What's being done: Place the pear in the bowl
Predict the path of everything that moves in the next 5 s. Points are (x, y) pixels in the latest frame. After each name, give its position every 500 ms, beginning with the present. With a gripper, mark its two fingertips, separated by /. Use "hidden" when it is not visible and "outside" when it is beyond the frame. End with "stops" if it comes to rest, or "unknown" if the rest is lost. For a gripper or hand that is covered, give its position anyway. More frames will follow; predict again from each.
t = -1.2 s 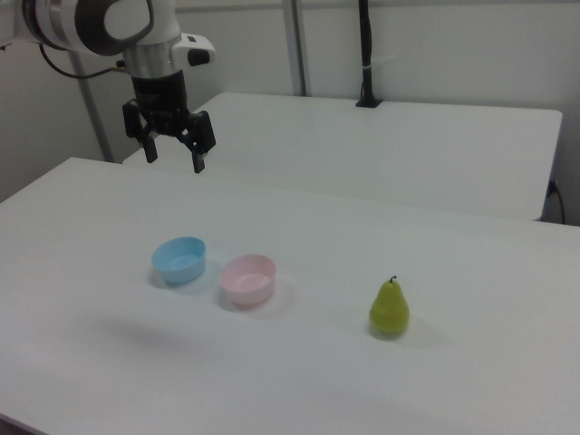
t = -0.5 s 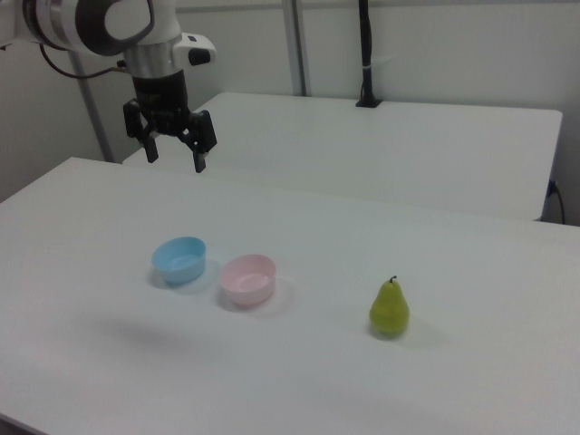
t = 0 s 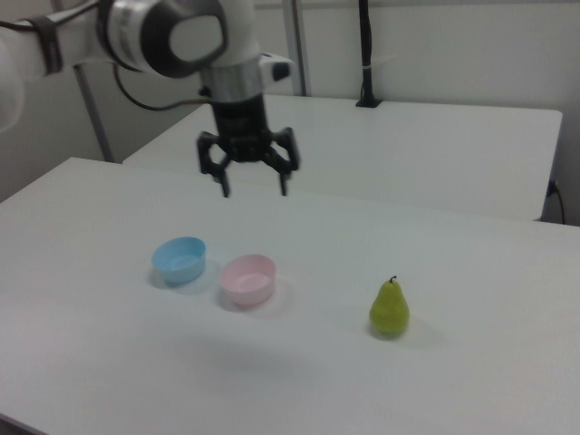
green pear: (390, 309) (390, 309) (390, 309) (373, 284) (351, 252) (329, 221) (280, 183) (260, 192) (252, 217) (244, 242) (245, 257)
gripper: (282, 192)/(230, 194) (381, 248)/(333, 250) (404, 296)/(356, 295) (404, 314)/(370, 314) (404, 305)/(371, 304) (360, 239)/(326, 238) (296, 189)/(263, 187) (252, 184)/(221, 181) (254, 221)/(225, 217) (259, 252)/(231, 248) (263, 267)/(235, 265)

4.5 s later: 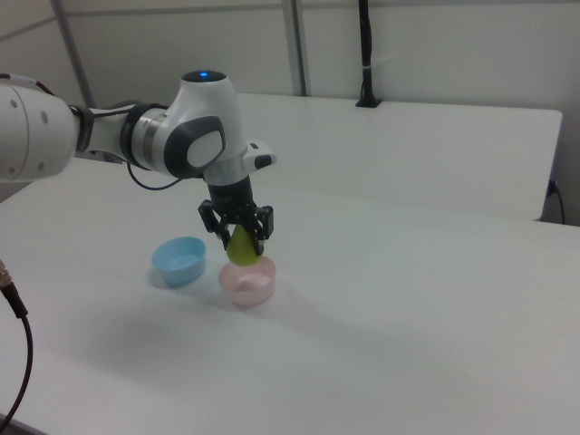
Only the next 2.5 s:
green pear: (244, 243) (245, 258) (246, 269) (246, 275) stops
gripper: (259, 252)/(231, 248) (262, 268)/(235, 265) (263, 274)/(235, 272) (269, 263)/(231, 258) (244, 203)/(204, 199) (206, 165)/(162, 157)

